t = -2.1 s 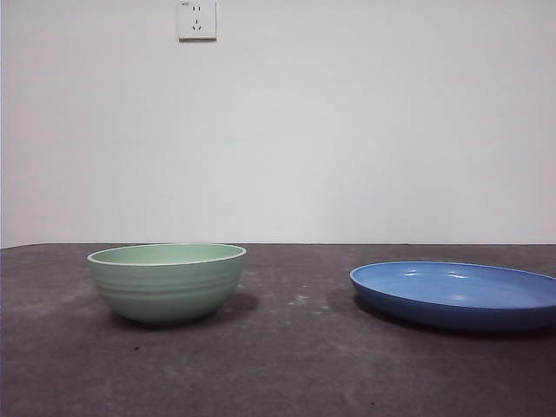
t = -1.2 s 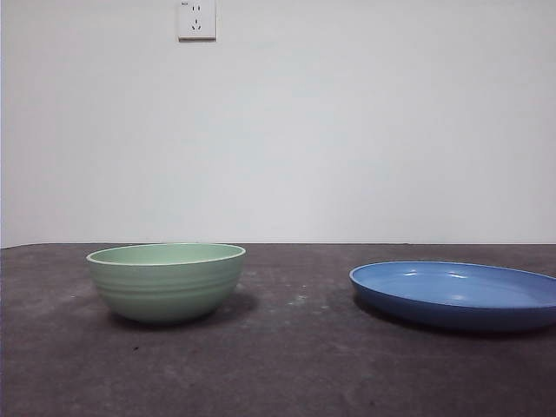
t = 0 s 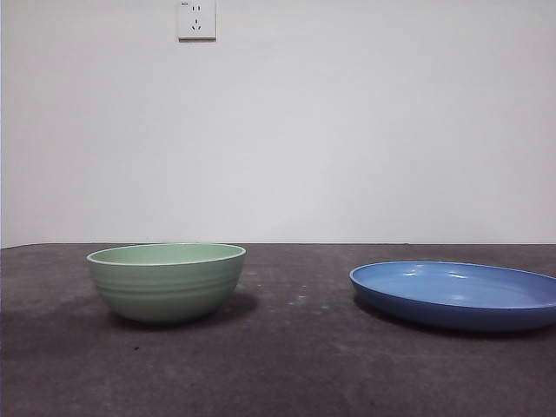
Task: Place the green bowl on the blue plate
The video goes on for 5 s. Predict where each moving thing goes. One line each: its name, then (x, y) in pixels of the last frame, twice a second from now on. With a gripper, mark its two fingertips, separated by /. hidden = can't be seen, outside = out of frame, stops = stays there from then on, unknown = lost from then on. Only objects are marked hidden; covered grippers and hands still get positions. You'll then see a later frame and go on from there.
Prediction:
green bowl: (166, 282) (166, 282) (166, 282) (166, 282) (166, 282) (166, 282) (166, 282) (166, 282) (165, 282) (199, 232) (263, 156)
left gripper: outside outside outside (1, 85)/(54, 26) (45, 129)/(105, 95) (73, 214)/(135, 201) (85, 261)/(136, 254) (92, 272)/(119, 269) (102, 271)/(114, 270) (137, 219)/(147, 218) (196, 146)/(207, 143)

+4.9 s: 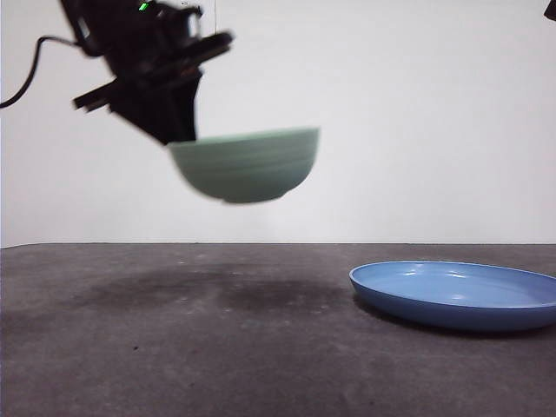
green bowl: (245, 164) (334, 124) (419, 175) (450, 242) (455, 266) (460, 272) stops
left gripper: (178, 152)/(189, 149) (267, 125)/(277, 121) (351, 176)/(359, 173) (381, 238)/(389, 236) (383, 262)/(395, 260) (380, 265)/(402, 258) (379, 234)/(406, 231) (339, 123)/(378, 109) (268, 7)/(308, 0) outside (165, 9)/(195, 2)

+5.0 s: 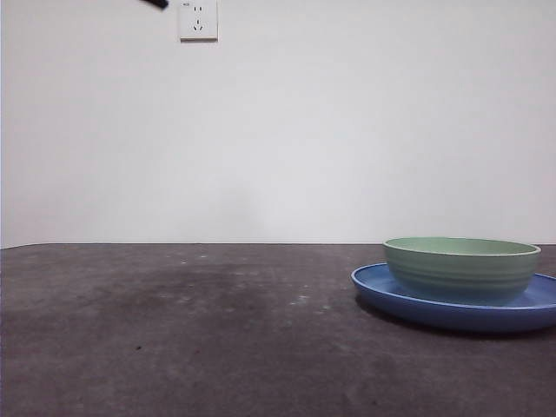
green bowl: (460, 272) (460, 272) (460, 272) (460, 272) (460, 272) (460, 272) (457, 264) (445, 227) (389, 195) (294, 218) (281, 264)
blue plate: (460, 296) (460, 296) (460, 296) (460, 296) (460, 296) (460, 296) (458, 289) (449, 252) (394, 221) (296, 244) (283, 290)
left gripper: (165, 6)/(195, 0) (163, 89)/(192, 40) (178, 103)/(203, 49) (178, 103)/(203, 49) (175, 107)/(200, 53) stops
right gripper: outside outside outside outside outside (536, 281)/(554, 301) (534, 288)/(553, 299) (526, 247)/(540, 256) (472, 214)/(483, 221) (380, 238)/(390, 242) (368, 286)/(377, 289)

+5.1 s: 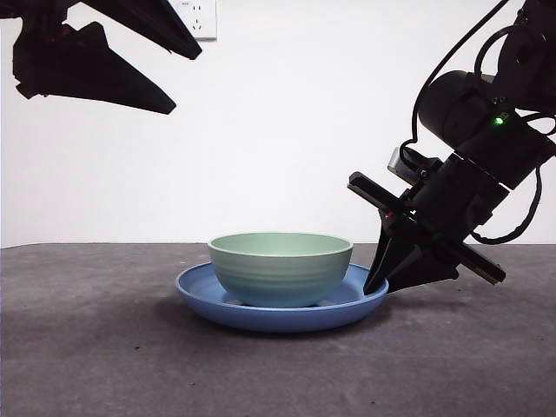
left gripper: (173, 109)/(199, 55) (173, 109)/(199, 55) (173, 110)/(199, 55) (171, 112)/(197, 58) (166, 117)/(195, 67) (167, 115)/(193, 70) (172, 107)/(188, 79) (176, 100)/(184, 85) (150, 55)/(156, 46) outside outside
right gripper: (367, 292)/(376, 295) (364, 231)/(393, 249) (411, 92)/(441, 116) (464, 35)/(495, 70) (489, 37)/(520, 70) (493, 41)/(518, 68) (499, 48)/(513, 62) (499, 50)/(510, 59) stops

